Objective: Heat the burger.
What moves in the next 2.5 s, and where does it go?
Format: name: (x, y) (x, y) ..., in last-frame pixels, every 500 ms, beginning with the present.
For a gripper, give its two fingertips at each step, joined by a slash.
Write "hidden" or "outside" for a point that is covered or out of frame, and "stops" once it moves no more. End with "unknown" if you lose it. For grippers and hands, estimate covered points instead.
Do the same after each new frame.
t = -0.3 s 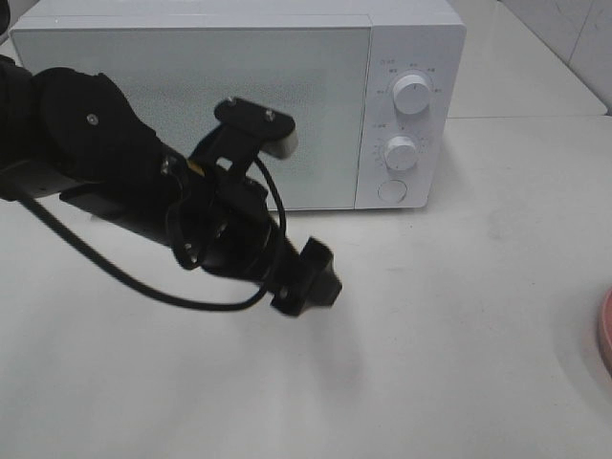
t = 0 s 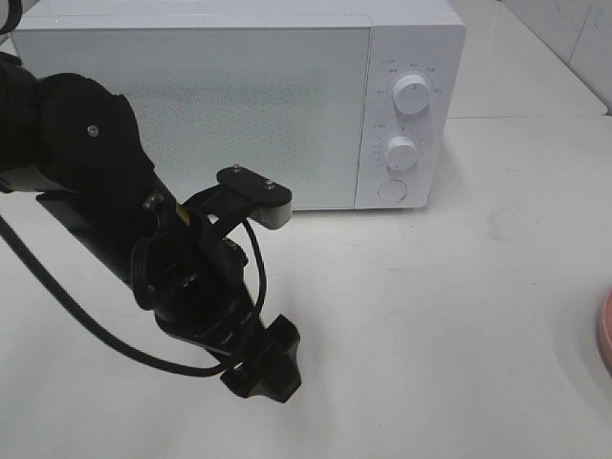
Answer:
black robot gripper: (251, 394)/(289, 396) (123, 318)/(147, 309) (38, 267)/(53, 251) outside outside outside

